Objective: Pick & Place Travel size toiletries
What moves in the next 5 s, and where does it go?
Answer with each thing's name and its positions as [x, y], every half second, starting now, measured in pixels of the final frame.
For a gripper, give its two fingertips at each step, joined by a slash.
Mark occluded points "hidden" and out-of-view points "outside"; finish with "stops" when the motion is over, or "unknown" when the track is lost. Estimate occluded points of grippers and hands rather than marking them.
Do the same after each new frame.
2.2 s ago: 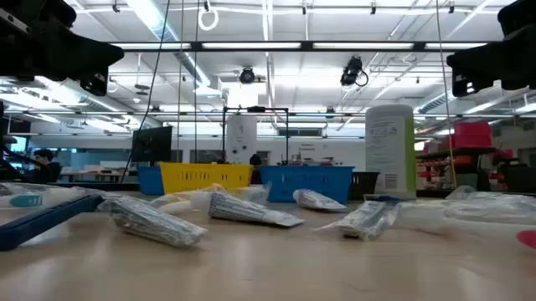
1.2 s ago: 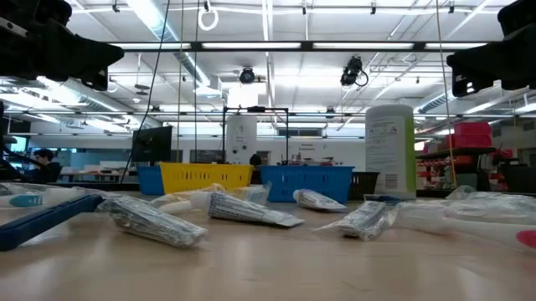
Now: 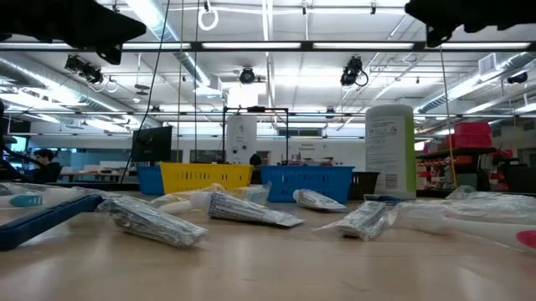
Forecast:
blue disposable razor: [47, 221] [47, 221] [47, 221] [47, 221] [47, 221] [47, 221] [47, 221] [47, 221] [47, 221] [46, 220] [63, 196]
plastic-wrapped toothpaste tube: [152, 221] [152, 221] [152, 221] [152, 221] [152, 221] [152, 221] [152, 221] [152, 221] [152, 221] [154, 221] [165, 222]
robot's left gripper: [148, 31]/[148, 31] [154, 58]/[154, 58] [157, 79]/[157, 79] [130, 93]/[130, 93] [165, 75]/[165, 75] [213, 59]/[213, 59] [146, 59]/[146, 59] [147, 109]/[136, 107] [100, 157]/[46, 160] [89, 219]/[47, 226] [106, 210]/[92, 213]
robot's right gripper: [406, 8]/[403, 11] [364, 26]/[361, 29] [345, 49]/[341, 52] [361, 76]/[355, 79] [362, 78]/[357, 82] [362, 78]/[357, 82] [362, 78]/[357, 82] [362, 78]/[357, 82] [348, 82]/[344, 85] [348, 83]/[344, 86] [351, 88]/[347, 91]

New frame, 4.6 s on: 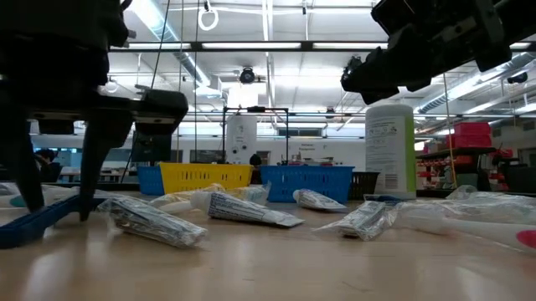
blue disposable razor: [45, 220] [67, 190] [113, 133] [171, 81] [184, 104] [178, 139] [177, 158] [180, 158] hidden hidden hidden
plastic-wrapped toothpaste tube: [154, 222] [168, 222] [176, 222] stops
robot's left gripper: [83, 219]/[52, 224] [97, 209]/[80, 213] [142, 117]/[135, 117] [185, 76]/[183, 77] [184, 116]/[183, 117] [186, 147]/[187, 148] [178, 161]/[179, 163] [183, 161]/[183, 162] [181, 161]/[182, 163] [193, 128]/[195, 128] [180, 75]/[177, 66]
robot's right gripper: [348, 83]/[345, 86] [351, 88]/[347, 91] [351, 88]/[347, 91] [350, 86]/[346, 89] [350, 87]/[346, 89] [351, 88]/[347, 91] [351, 89]/[347, 90] [351, 89]/[347, 90] [350, 86]/[346, 89] [340, 62]/[337, 67] [332, 63]/[329, 66]

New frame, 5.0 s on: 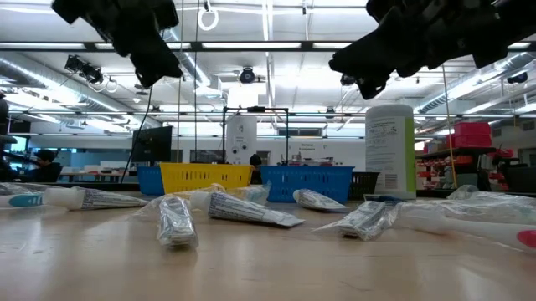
white toothpaste tube: [94, 199] [94, 199] [94, 199] [92, 198] [159, 168] [215, 143] [215, 159] hidden hidden hidden hidden
robot's left gripper: [180, 75]/[177, 66] [137, 118]/[131, 103] [106, 187]/[109, 184] [100, 211]/[100, 213] [150, 183]/[151, 182] [238, 134]/[241, 134] [215, 163]/[217, 165] [202, 182]/[204, 185] [225, 127]/[228, 127] [198, 83]/[196, 76] [176, 60]/[165, 51]
robot's right gripper: [332, 63]/[329, 66] [328, 79]/[327, 82] [335, 93]/[333, 96] [335, 93]/[333, 96] [335, 93]/[333, 96] [334, 92]/[332, 94] [327, 100]/[327, 101] [327, 100]/[326, 100] [329, 104]/[328, 106] [336, 112]/[333, 117] [336, 112]/[334, 118]

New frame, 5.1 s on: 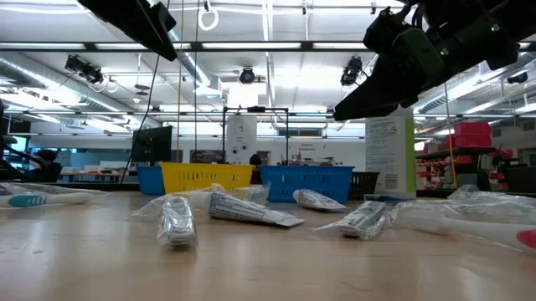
wrapped green and white toothbrush: [487, 199] [487, 199] [487, 199] [487, 199] [485, 195] [467, 156] [419, 153] [361, 162] [320, 169] stops
robot's left gripper: [175, 58]/[163, 49] [170, 98]/[160, 92] [188, 100]/[183, 91] [196, 96]/[193, 88] stops
robot's right gripper: [336, 112]/[334, 118] [336, 111]/[334, 118] [386, 96]/[367, 103] [505, 181]/[460, 179] [499, 222]/[466, 215] [471, 195]/[471, 195] [313, 46]/[313, 46] [299, 142]/[299, 141] [300, 176]/[298, 174] [294, 166]/[290, 158] [303, 127]/[296, 121]

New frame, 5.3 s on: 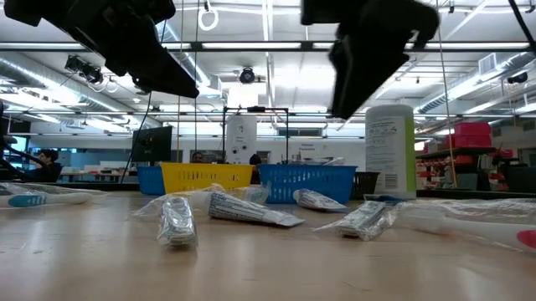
plastic-wrapped toothpaste tube: [364, 220] [364, 220] [364, 220] [364, 220] [364, 220] [364, 220] [364, 220] [352, 193] [339, 122] [345, 99] [345, 141]
wrapped pink and white toothbrush: [476, 229] [476, 229] [476, 229] [476, 229] [476, 229] [476, 229] [479, 229] [486, 229] stops
robot's left gripper: [197, 94]/[194, 86] [227, 30]/[229, 19] [228, 26]/[230, 16] [225, 32]/[229, 23] [218, 55]/[221, 50] [219, 55]/[222, 50] [218, 56]/[222, 49] [220, 55]/[222, 46] stops
robot's right gripper: [345, 117]/[337, 116] [400, 111]/[403, 114] [420, 153]/[431, 149] [423, 179]/[442, 170] [381, 178]/[412, 176] [326, 130]/[322, 148] [387, 231]/[346, 221] [367, 233]/[351, 228] [330, 83]/[326, 83] [338, 105]/[339, 104] [339, 155]/[341, 155]

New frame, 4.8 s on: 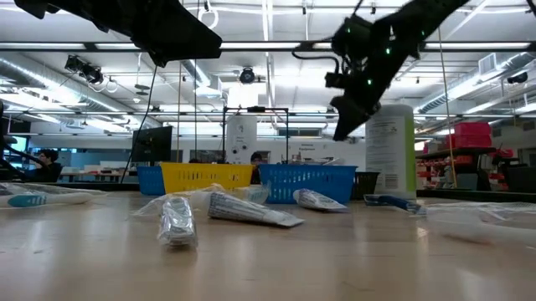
plastic-wrapped toothpaste tube: [345, 131] [344, 156] hidden hidden hidden hidden hidden hidden hidden hidden hidden
robot's left gripper: [221, 53]/[221, 43] [223, 58]/[225, 50] [224, 60]/[226, 51] [224, 60]/[226, 51] [222, 63]/[225, 52] [210, 67]/[214, 56] [211, 74]/[214, 63] [213, 78]/[214, 71] [210, 86]/[210, 80] [226, 84]/[227, 76] [264, 91]/[265, 83]
robot's right gripper: [335, 141]/[337, 140] [339, 164]/[342, 164] [338, 165]/[344, 164] [324, 152]/[331, 150] [297, 106]/[301, 111] [315, 117]/[315, 121] [324, 130]/[324, 134] [324, 132]/[325, 136] [321, 128]/[323, 134] [316, 117]/[318, 124] [352, 140]/[354, 149]

